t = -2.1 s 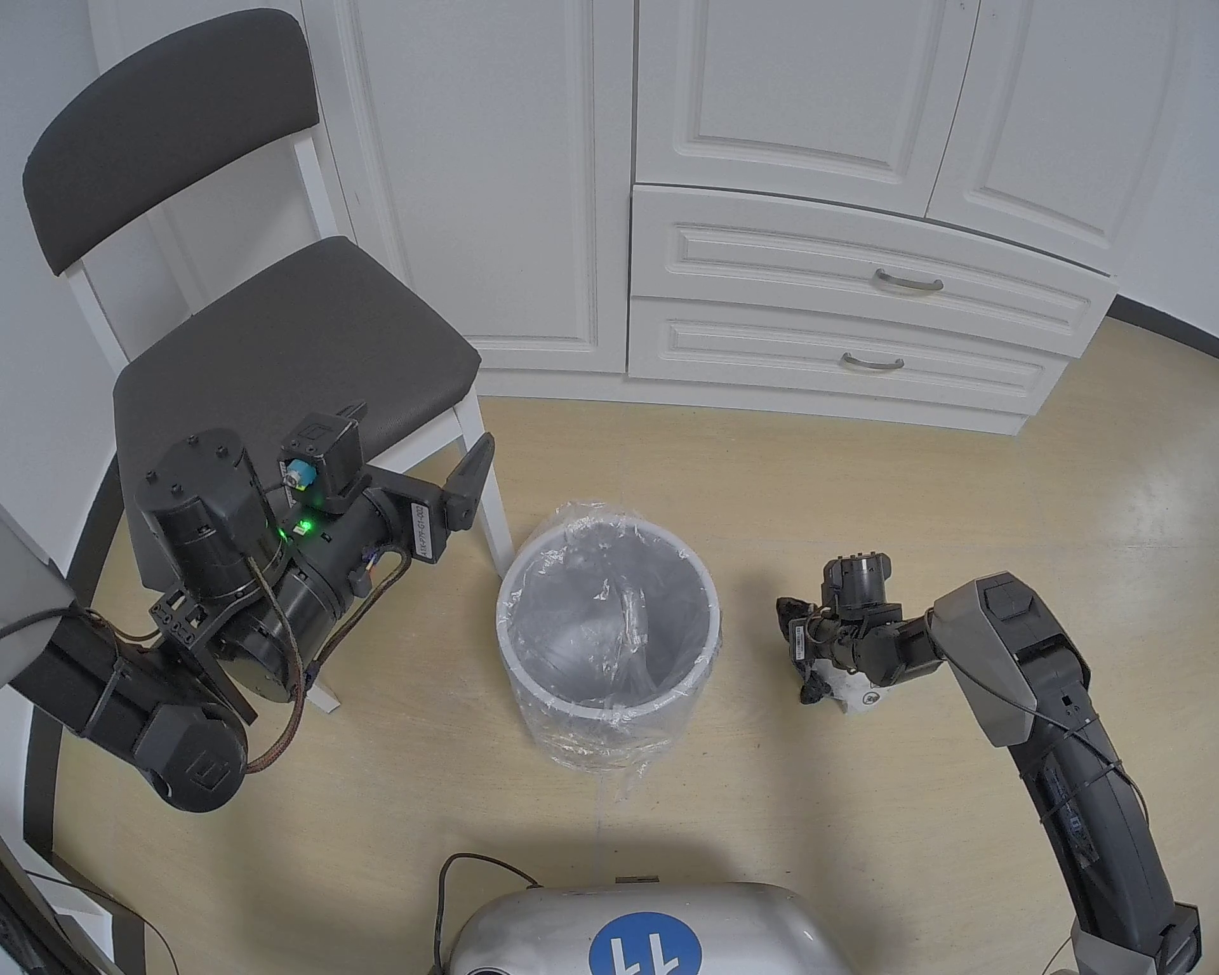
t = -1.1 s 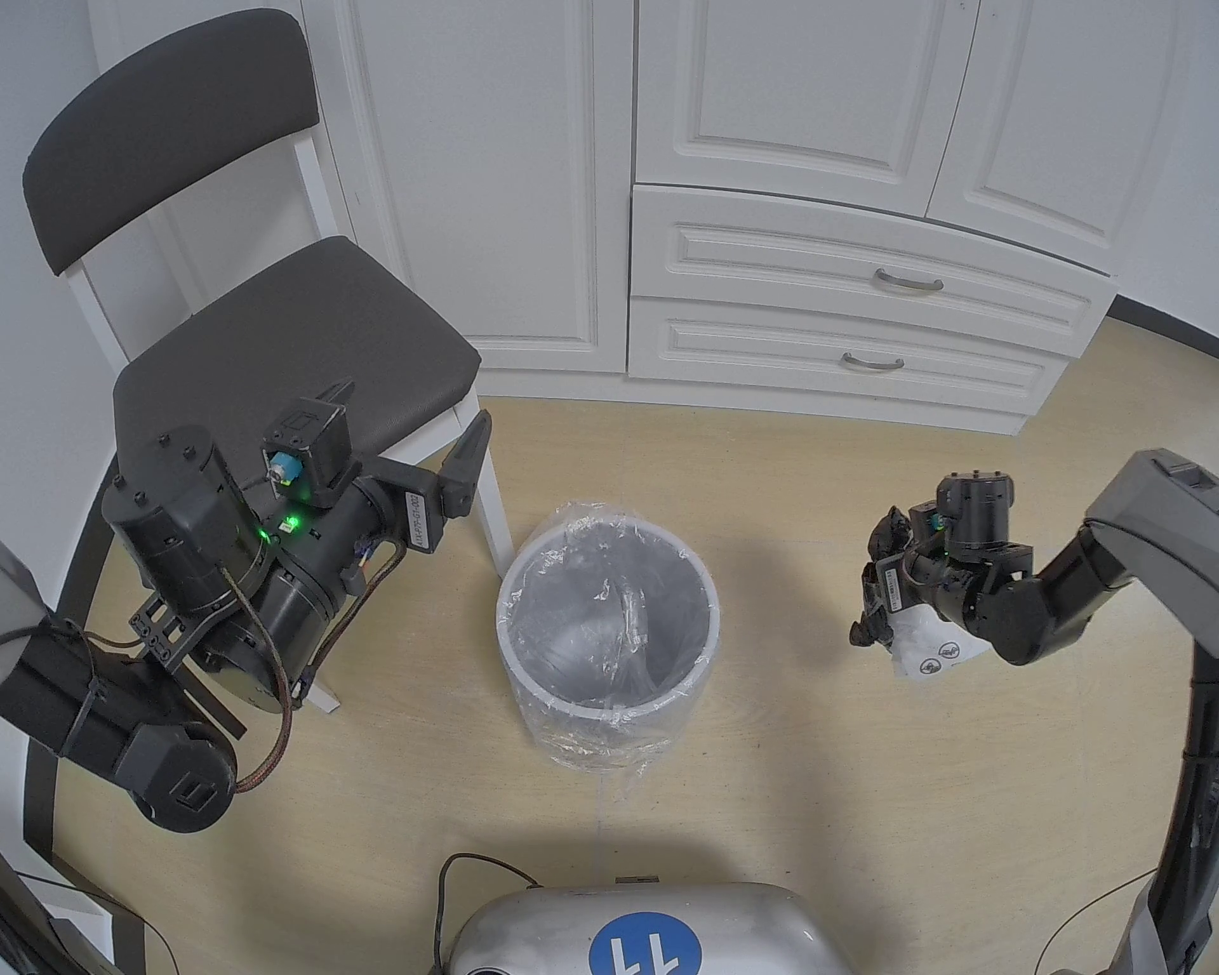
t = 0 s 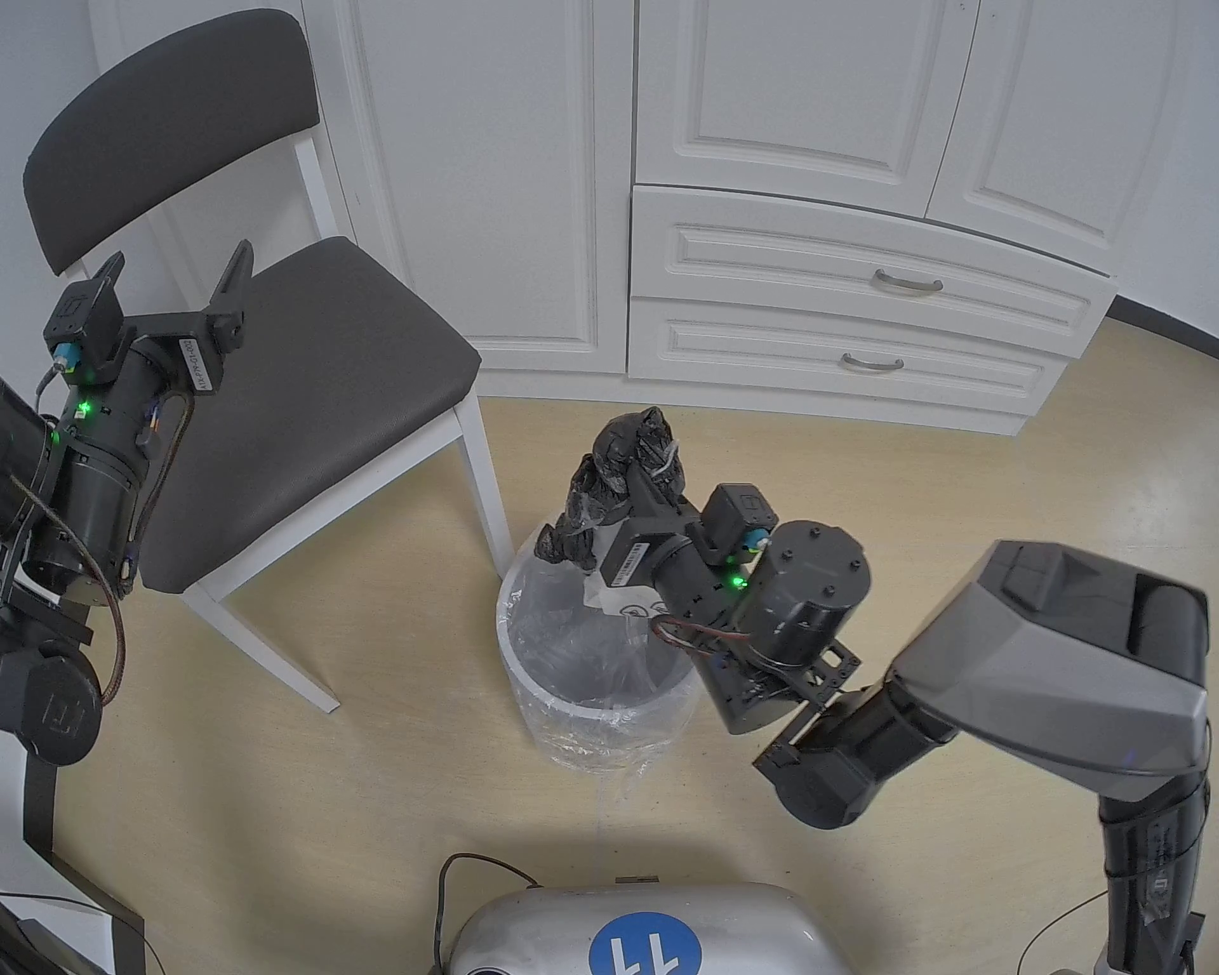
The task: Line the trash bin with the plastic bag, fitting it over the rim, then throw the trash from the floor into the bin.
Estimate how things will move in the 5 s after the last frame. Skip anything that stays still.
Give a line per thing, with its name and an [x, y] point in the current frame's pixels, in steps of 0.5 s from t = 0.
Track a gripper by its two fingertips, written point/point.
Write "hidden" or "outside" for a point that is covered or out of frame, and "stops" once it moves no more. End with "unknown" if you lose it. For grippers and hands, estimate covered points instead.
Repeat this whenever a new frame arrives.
crumpled black and white plastic trash: [617, 514] [587, 539] [606, 573] [604, 592] [601, 600] [605, 589] [617, 594] [609, 592] [606, 600] [604, 616] [601, 629]
robot's left gripper: [119, 261]/[240, 249] [112, 259]/[231, 248] [130, 273]/[249, 269] [137, 278]/[256, 277] [146, 282]/[265, 284] [149, 283]/[268, 285] [138, 276]/[258, 275] [138, 277]/[258, 276] [138, 278]/[258, 277] stops
robot's right gripper: [635, 467]/[641, 467] [594, 501]/[600, 502] [612, 538]/[617, 538] [622, 577]/[627, 577] [603, 563]/[608, 562] [602, 561]/[606, 561] [620, 562]/[625, 562] [619, 560]/[624, 560] [609, 567]/[613, 567] [618, 597]/[623, 596] [584, 596]/[645, 590]

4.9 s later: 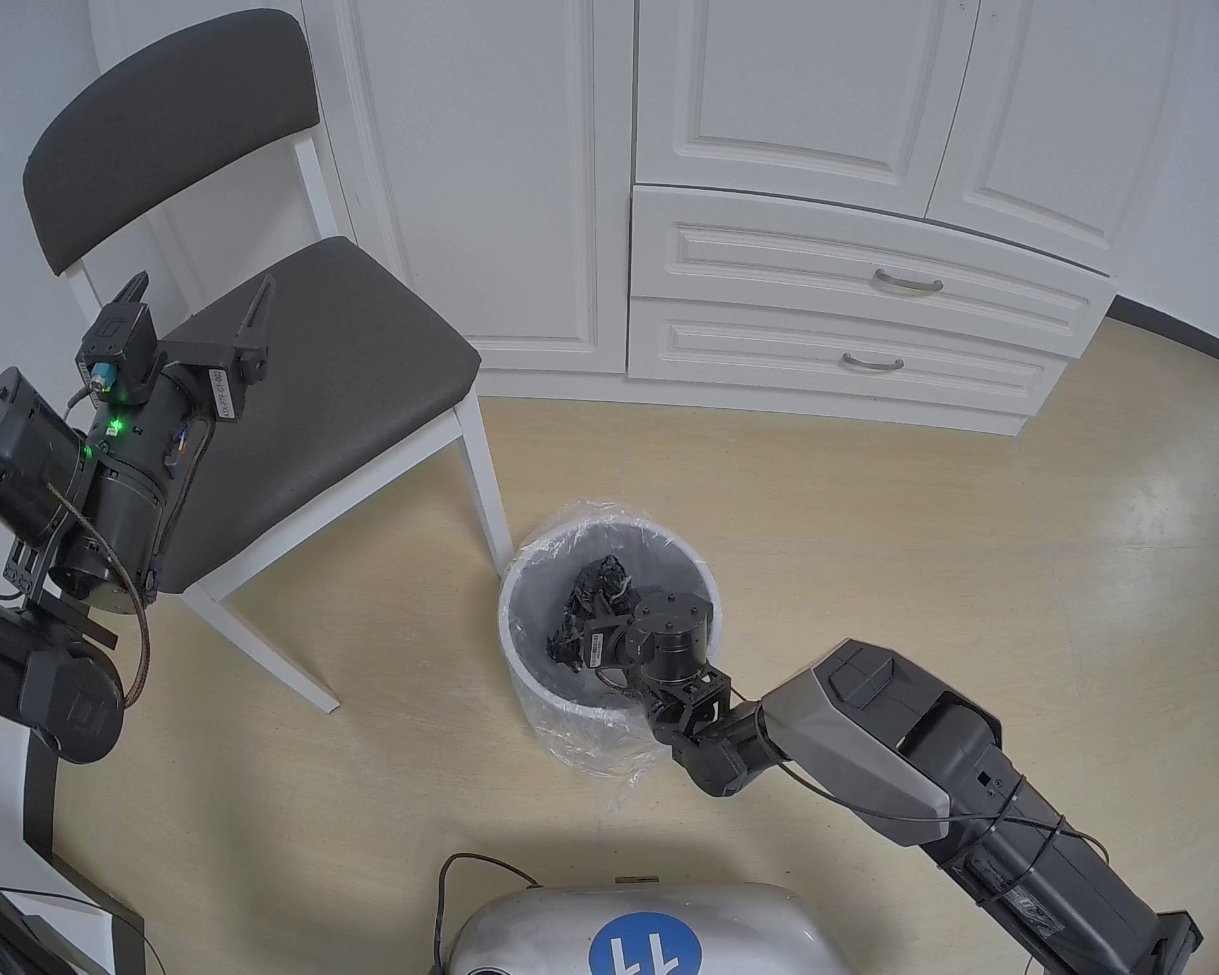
robot's left gripper: [145, 281]/[265, 284] [145, 282]/[265, 285] [176, 303]/[299, 316] [244, 386]/[369, 416] [181, 470]/[300, 486] [47, 465]/[147, 455] [1, 456]/[92, 438] outside/[65, 501] outside/[27, 609] outside outside
robot's right gripper: [602, 596]/[630, 593] [577, 580]/[660, 573] [618, 607]/[704, 590] [763, 608]/[855, 591] [946, 606]/[1031, 613] [1065, 463]/[1142, 497] [1164, 432]/outside outside outside outside outside

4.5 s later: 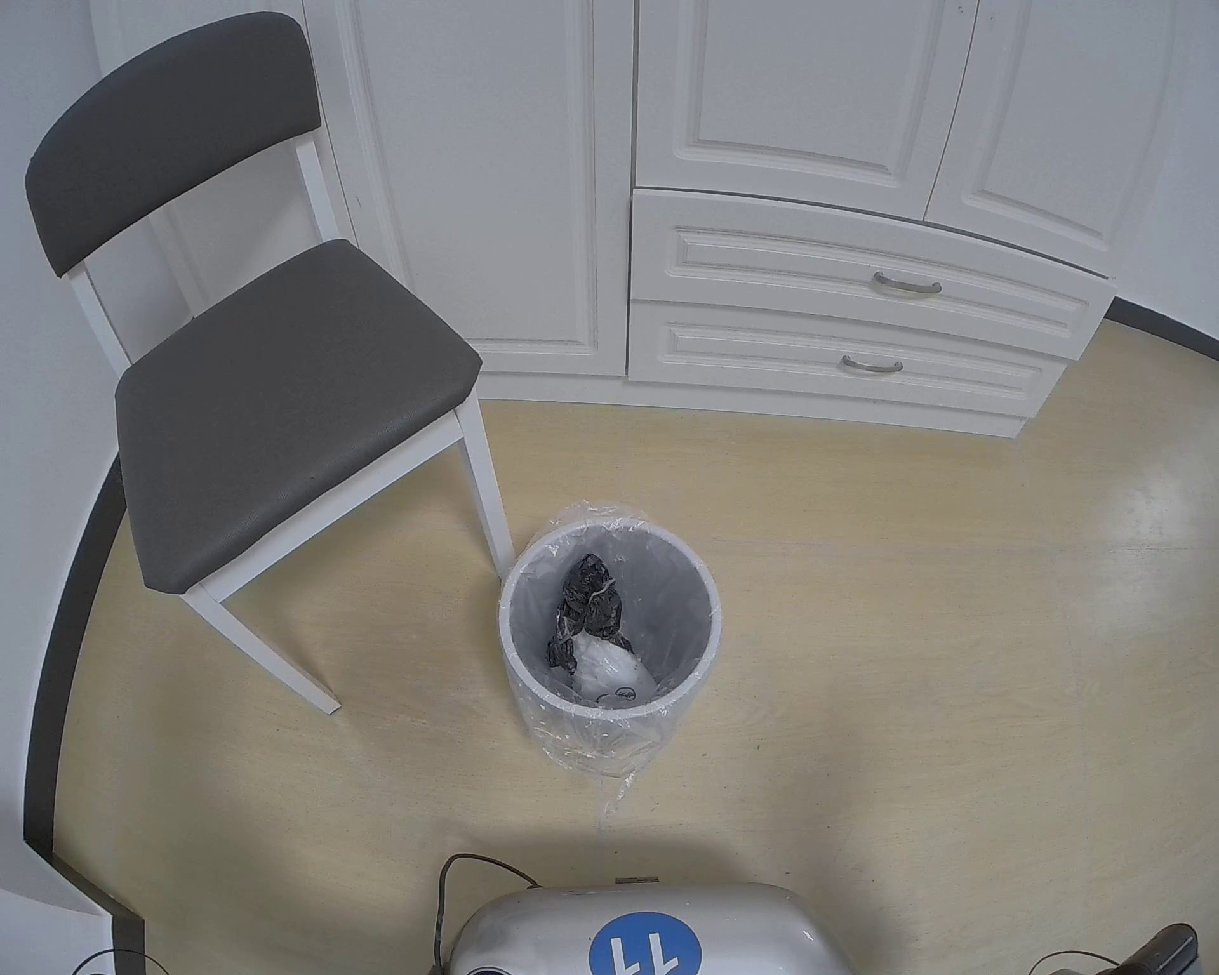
robot's left gripper: outside outside outside outside outside outside/[28, 772] [2, 794]/[71, 806] [14, 805]/[86, 819] [47, 814]/[129, 851] [55, 817]/[143, 863] [55, 817]/[144, 863]
robot's right gripper: outside outside outside outside outside outside outside outside outside outside [1177, 788]/outside

